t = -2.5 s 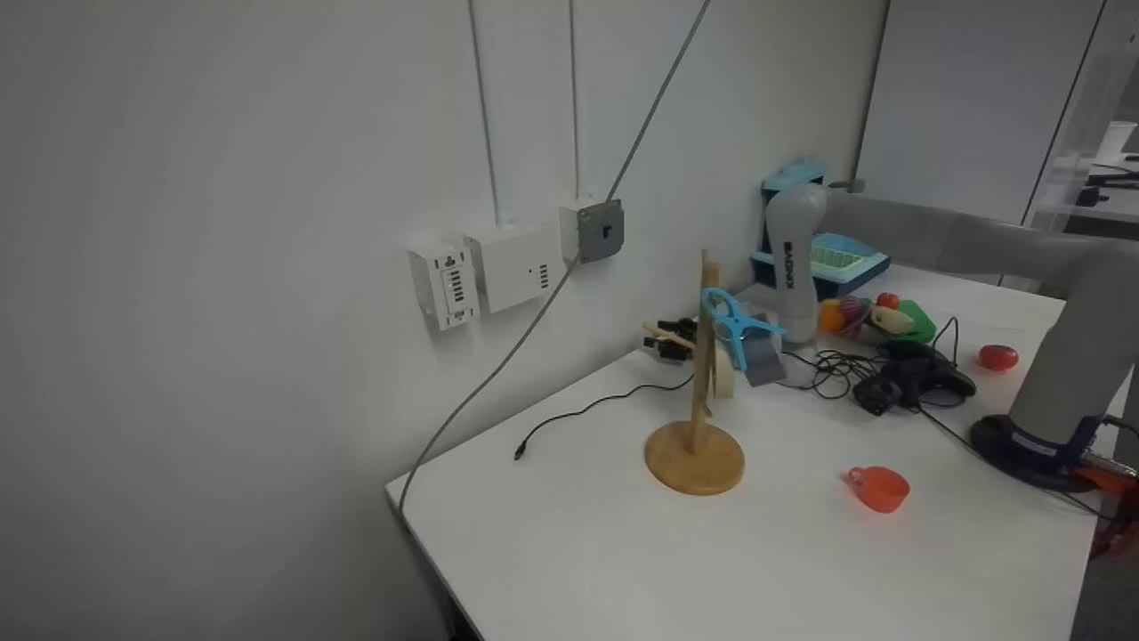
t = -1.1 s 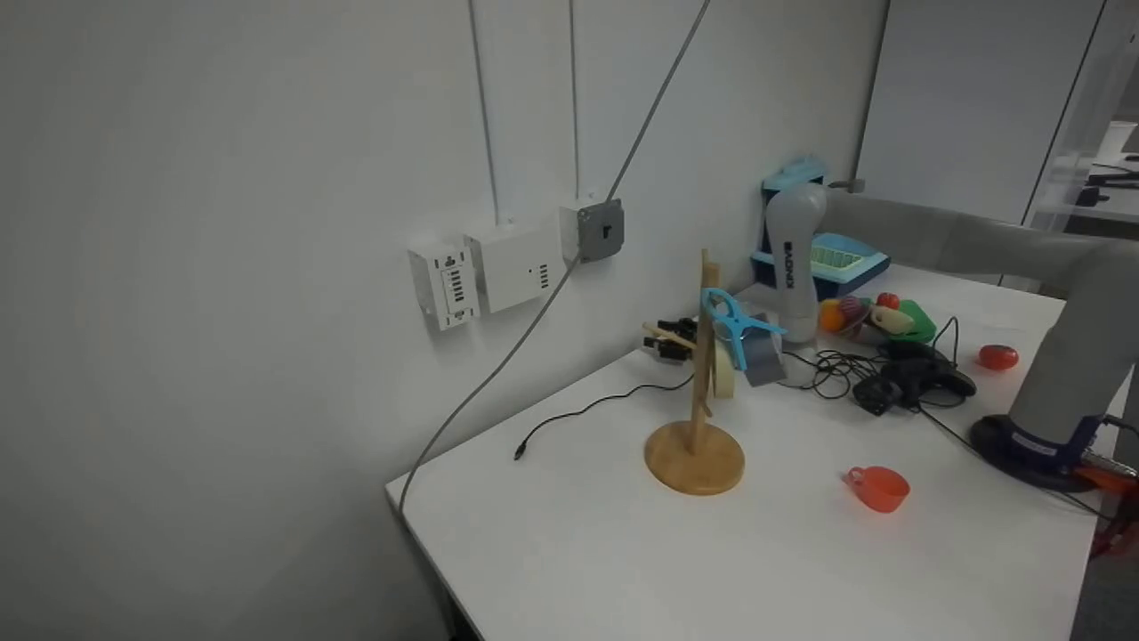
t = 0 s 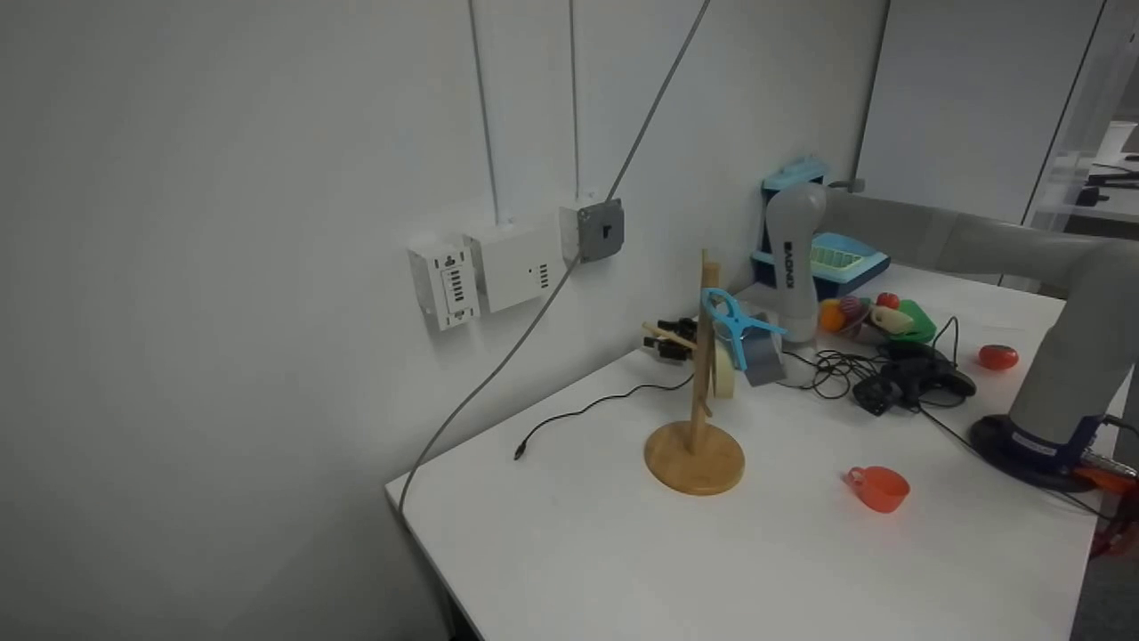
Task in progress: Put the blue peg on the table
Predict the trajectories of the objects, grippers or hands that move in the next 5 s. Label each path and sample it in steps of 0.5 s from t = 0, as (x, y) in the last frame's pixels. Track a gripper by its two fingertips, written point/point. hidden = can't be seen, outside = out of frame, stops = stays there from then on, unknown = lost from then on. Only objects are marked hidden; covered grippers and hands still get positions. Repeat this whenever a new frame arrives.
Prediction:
gripper: outside outside (1073, 162)/(1061, 180) (1063, 162)/(1052, 181) (1057, 170)/(1046, 189) (1008, 199)/(989, 215) (1007, 207)/(989, 224) (977, 242)/(970, 267) (928, 241)/(917, 268) (927, 240)/(915, 268) (921, 233)/(910, 262)

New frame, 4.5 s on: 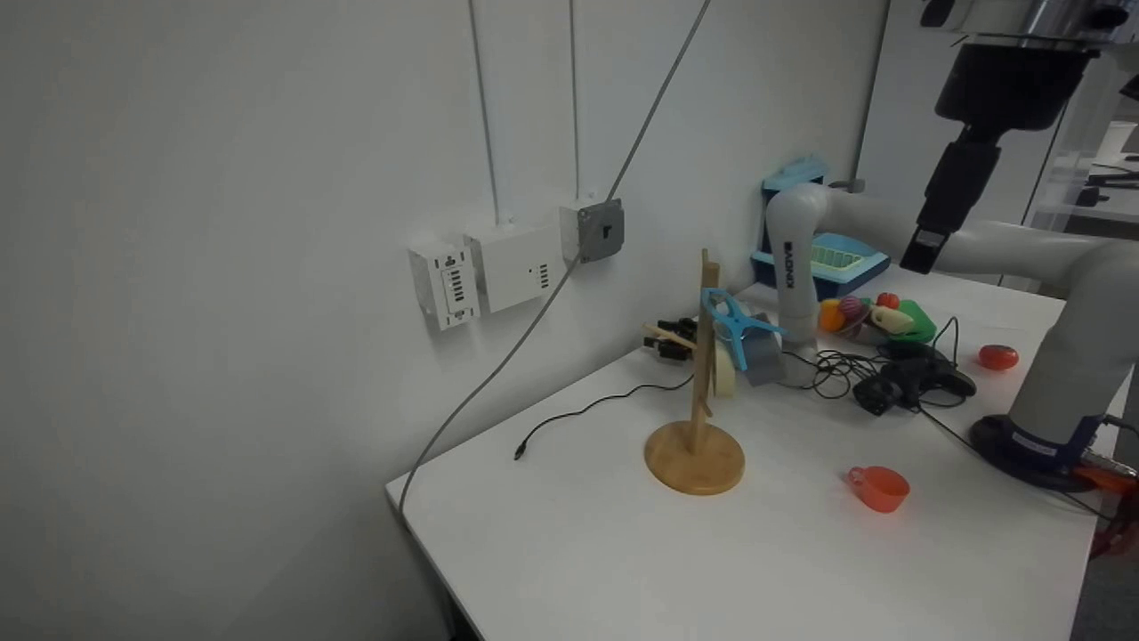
gripper: (926, 240)/(914, 267) (921, 233)/(910, 262) (921, 233)/(910, 262) (922, 233)/(911, 263) (903, 206)/(883, 231) (884, 249)/(865, 273) (869, 275)/(862, 293) (861, 280)/(853, 299) (843, 285)/(832, 306) (817, 300)/(807, 322) (803, 295)/(798, 319)

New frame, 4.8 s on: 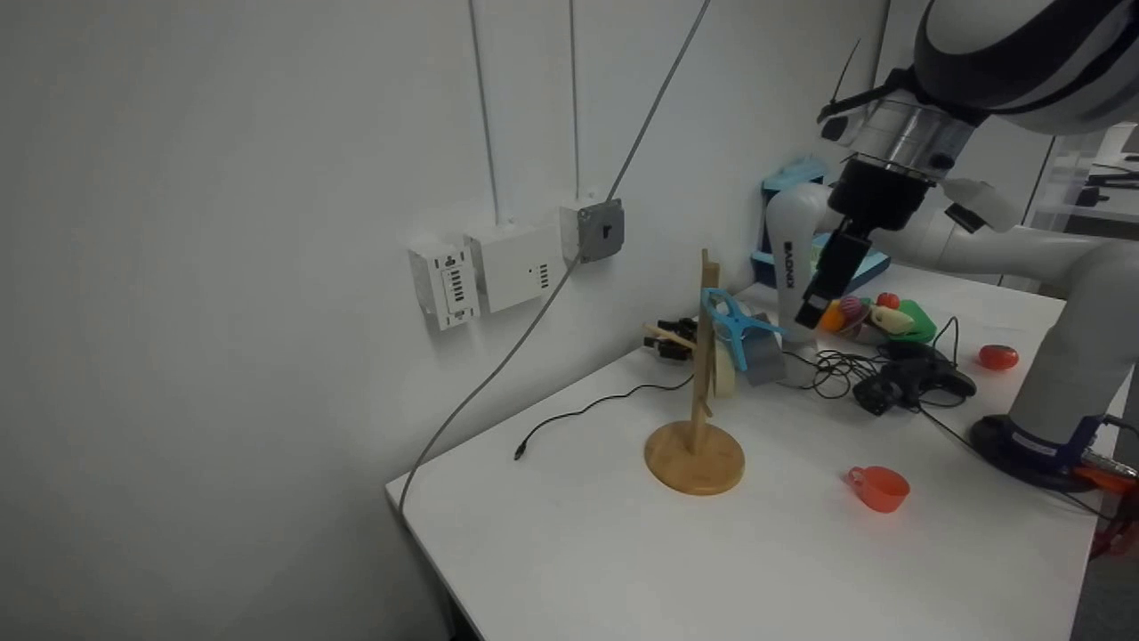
blue peg: (739, 324) (739, 324) (739, 324) (737, 324) (737, 320) (737, 319) (734, 317) (739, 318) (744, 315) (755, 312) (765, 308)
gripper: (812, 303)/(806, 325) (793, 303)/(786, 328) (766, 306)/(757, 331) (751, 310)/(741, 333) (742, 326)/(737, 336) (738, 326)/(734, 333) (735, 324)/(731, 331) (741, 326)/(738, 333) (747, 324)/(745, 330) (753, 323)/(752, 328) (754, 317)/(754, 320)

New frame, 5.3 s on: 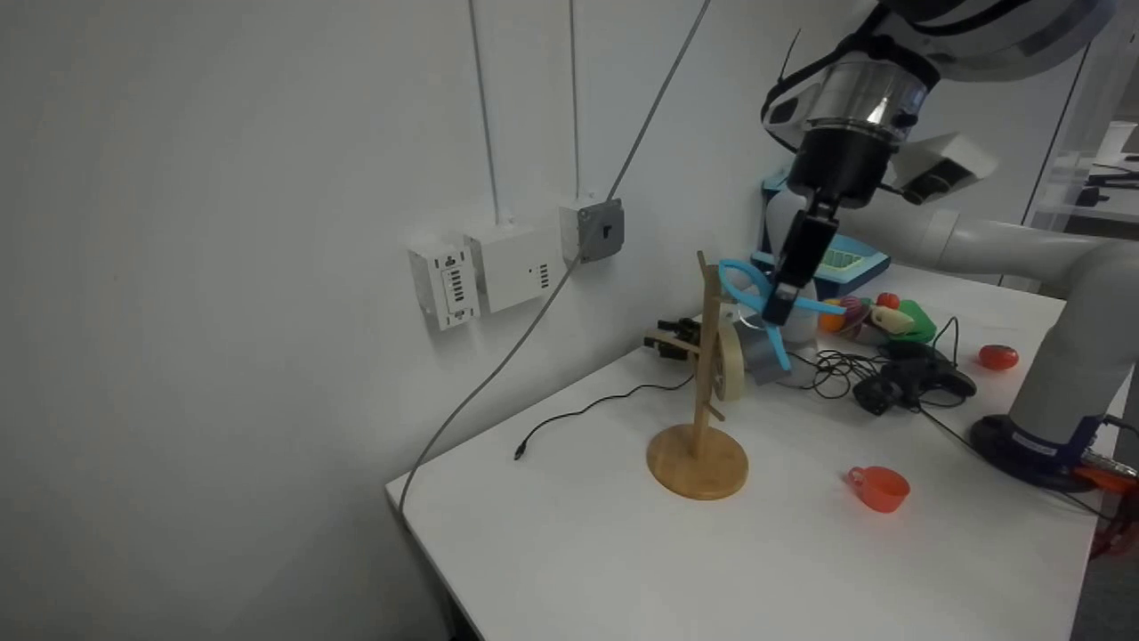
blue peg: (772, 306) (825, 348) (878, 390) (920, 429) (927, 461) (908, 485) (881, 488) (854, 491) (847, 499) (842, 510) (842, 511)
gripper: (773, 321)/(775, 323) (837, 346)/(842, 348) (903, 402)/(908, 409) (923, 437)/(925, 447) (935, 466)/(935, 479) (913, 496)/(912, 510) (878, 508)/(877, 523) (857, 490)/(858, 506) (850, 493)/(850, 511) (846, 472)/(846, 518) (840, 470)/(836, 523)

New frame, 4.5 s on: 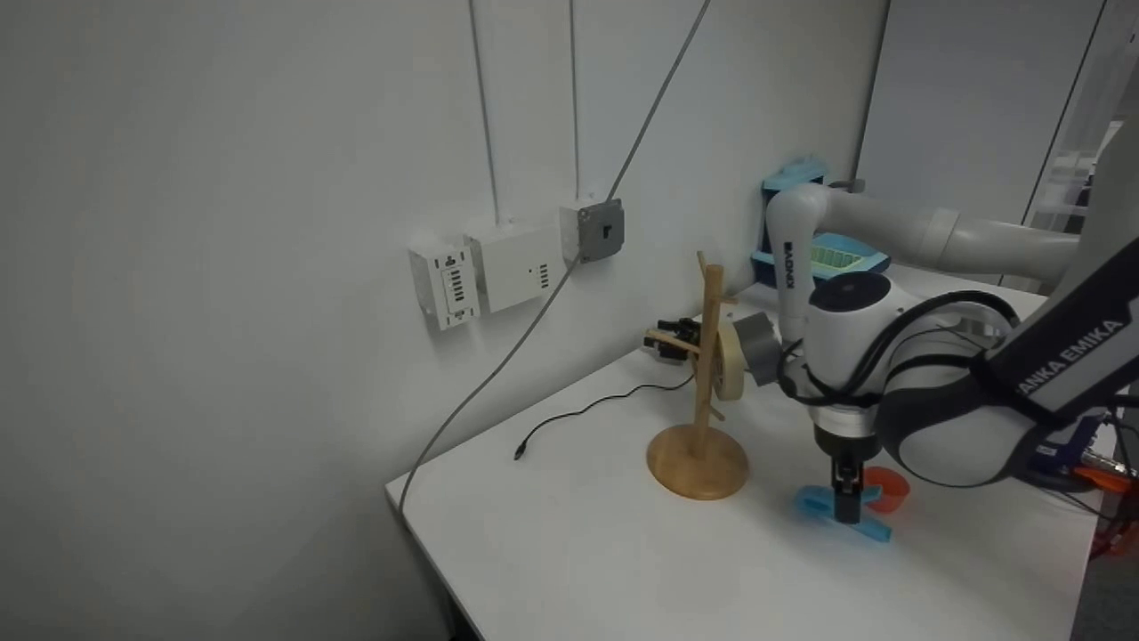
blue peg: (842, 511) (842, 511) (842, 511) (842, 511) (842, 511) (836, 525) (833, 534) stops
gripper: (846, 470)/(846, 518) (840, 471)/(835, 524) (846, 487)/(838, 541) (860, 480)/(852, 534) (876, 488)/(868, 542) (870, 501)/(856, 553) (851, 502)/(829, 546) (847, 479)/(825, 521) (868, 442)/(850, 482) (875, 390)/(861, 427) (886, 342)/(875, 373)

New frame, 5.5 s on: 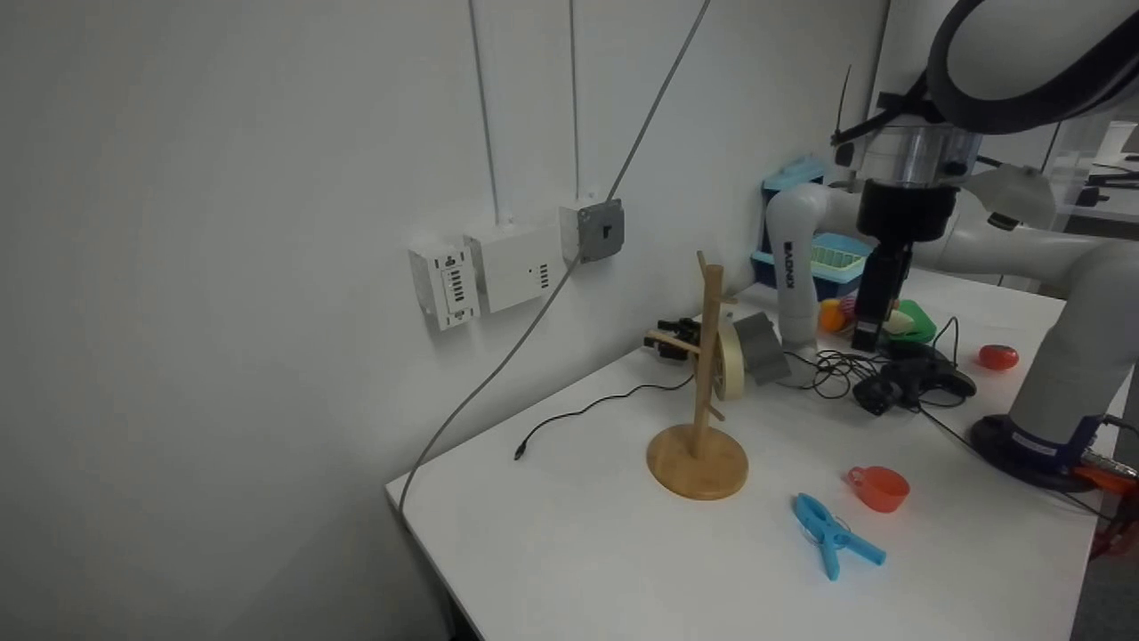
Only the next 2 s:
gripper: (878, 318)/(864, 348) (865, 332)/(850, 364) (866, 345)/(850, 378) stops

